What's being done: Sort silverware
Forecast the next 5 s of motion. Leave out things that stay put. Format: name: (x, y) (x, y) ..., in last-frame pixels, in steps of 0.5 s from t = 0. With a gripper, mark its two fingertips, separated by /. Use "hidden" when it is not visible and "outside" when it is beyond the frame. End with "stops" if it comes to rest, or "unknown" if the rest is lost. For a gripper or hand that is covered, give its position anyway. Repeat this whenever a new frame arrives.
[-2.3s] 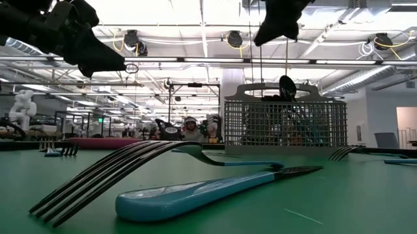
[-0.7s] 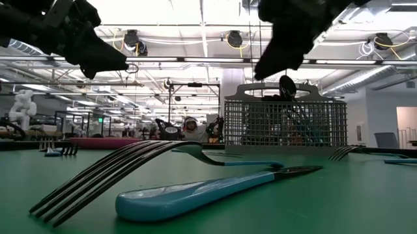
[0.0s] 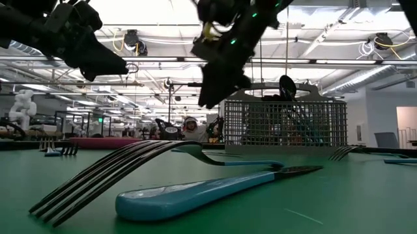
robot's left gripper: (128, 71)/(126, 65) (129, 69)/(126, 63) (131, 62)/(129, 55) (132, 58)/(129, 50) (132, 58)/(129, 50) (132, 58)/(129, 50) (132, 58)/(129, 50) (132, 58)/(129, 50) (134, 53)/(131, 45) (135, 51)/(133, 42) (135, 49)/(133, 39)
robot's right gripper: (200, 107)/(206, 109) (234, 112)/(240, 115) (345, 109)/(349, 108) outside outside outside outside outside outside outside outside

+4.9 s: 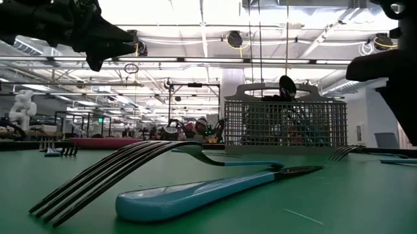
blue-handled knife: (407, 162) (407, 162) (406, 162) (373, 128) (327, 82) (293, 45) (289, 40) (301, 62) (312, 75) (315, 91) (325, 107)
robot's left gripper: (135, 49)/(133, 39) (135, 52)/(133, 42) (135, 53)/(133, 43) (135, 53)/(133, 43) (135, 54)/(133, 45) (133, 61)/(131, 53) (133, 63)/(131, 55) stops
robot's right gripper: outside outside outside outside (383, 122)/(382, 122) (275, 25)/(275, 25) (289, 48)/(289, 48) (302, 70)/(302, 70) (312, 82)/(312, 82) (314, 96)/(314, 96) (314, 99)/(317, 98)

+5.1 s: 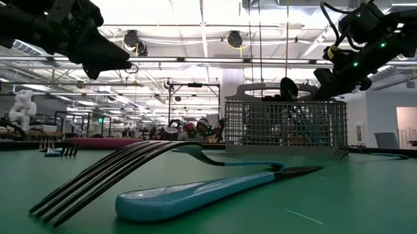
robot's left gripper: (131, 65)/(129, 57) (131, 65)/(129, 57) (131, 65)/(129, 57) (131, 65)/(129, 57) (131, 65)/(129, 57) (131, 65)/(129, 57) (131, 66)/(128, 58) (125, 65)/(119, 55) (126, 57)/(120, 46) (127, 57)/(121, 48) (128, 58)/(123, 49)
robot's right gripper: (314, 99)/(317, 98) (307, 94)/(310, 95) (295, 51)/(297, 53) (280, 27)/(280, 30) outside/(261, 4) outside outside (197, 29)/(197, 36) (176, 89)/(180, 93) (188, 135)/(193, 136) (190, 143)/(195, 143)

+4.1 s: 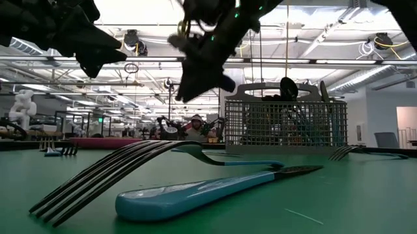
robot's right gripper: (178, 100)/(183, 102) (189, 141)/(194, 141) (193, 144)/(197, 145) (192, 148)/(199, 148) (193, 151)/(199, 150) (200, 162)/(200, 161) (198, 144)/(198, 144) (188, 117)/(188, 117) (187, 141)/(194, 140) (189, 149)/(196, 148) (197, 163)/(201, 162)

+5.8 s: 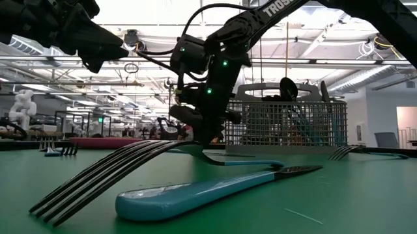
robot's right gripper: (201, 153)/(201, 153) (200, 136)/(200, 136) (198, 149)/(204, 147) (207, 159)/(207, 158) (207, 157)/(207, 157) (202, 142)/(202, 141) (199, 147)/(203, 147) (206, 160)/(207, 160) (206, 155)/(206, 155) (201, 139)/(201, 139) (199, 141)/(204, 140)

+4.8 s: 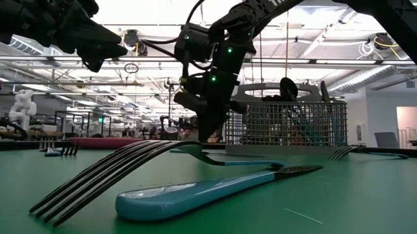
robot's right gripper: (202, 141)/(203, 141) (206, 149)/(213, 147) (202, 156)/(209, 155) (213, 164)/(214, 164) (203, 155)/(203, 155) (200, 150)/(200, 150) (192, 146)/(194, 146) (188, 156)/(197, 154) (197, 164)/(197, 164) (195, 144)/(195, 144) (196, 142)/(196, 142)

